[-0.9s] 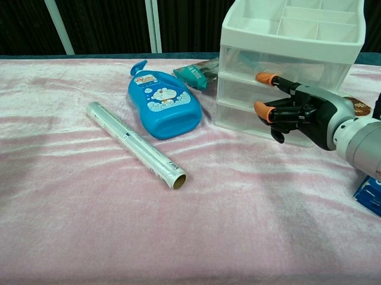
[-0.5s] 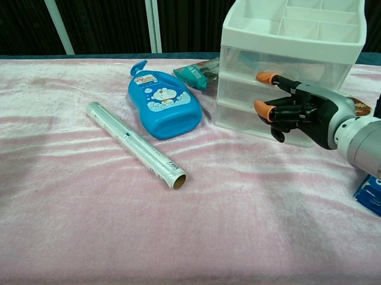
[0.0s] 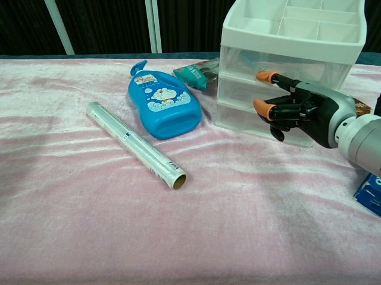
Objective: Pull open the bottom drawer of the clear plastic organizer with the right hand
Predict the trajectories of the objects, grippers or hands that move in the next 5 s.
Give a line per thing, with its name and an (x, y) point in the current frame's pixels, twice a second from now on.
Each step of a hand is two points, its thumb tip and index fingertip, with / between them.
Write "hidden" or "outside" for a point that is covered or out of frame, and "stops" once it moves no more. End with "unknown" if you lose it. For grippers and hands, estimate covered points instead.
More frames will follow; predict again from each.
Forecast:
clear plastic drawer: (285, 66) (284, 67) (282, 68) (281, 70) (278, 72) (276, 76) (271, 81) (268, 84) (266, 87) (265, 90) (264, 95)
right robot hand: (255, 102)/(258, 75) (251, 103)/(255, 76) (249, 103)/(253, 77) (247, 107)/(250, 79) (245, 113)/(247, 83) (242, 119)/(243, 87) (237, 128)/(236, 94) (233, 135)/(232, 99) (231, 142)/(227, 103) (230, 147)/(226, 107) (232, 155)/(226, 113)

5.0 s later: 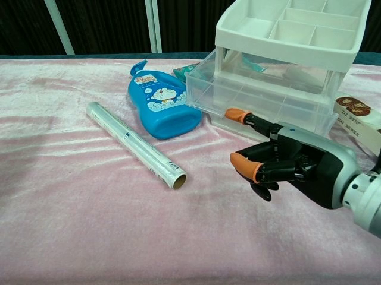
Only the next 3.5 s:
right robot hand: (232, 155)/(226, 113) (233, 157)/(228, 116) (240, 173)/(233, 134) (291, 176)/(280, 136) (348, 162)/(333, 123) outside outside outside

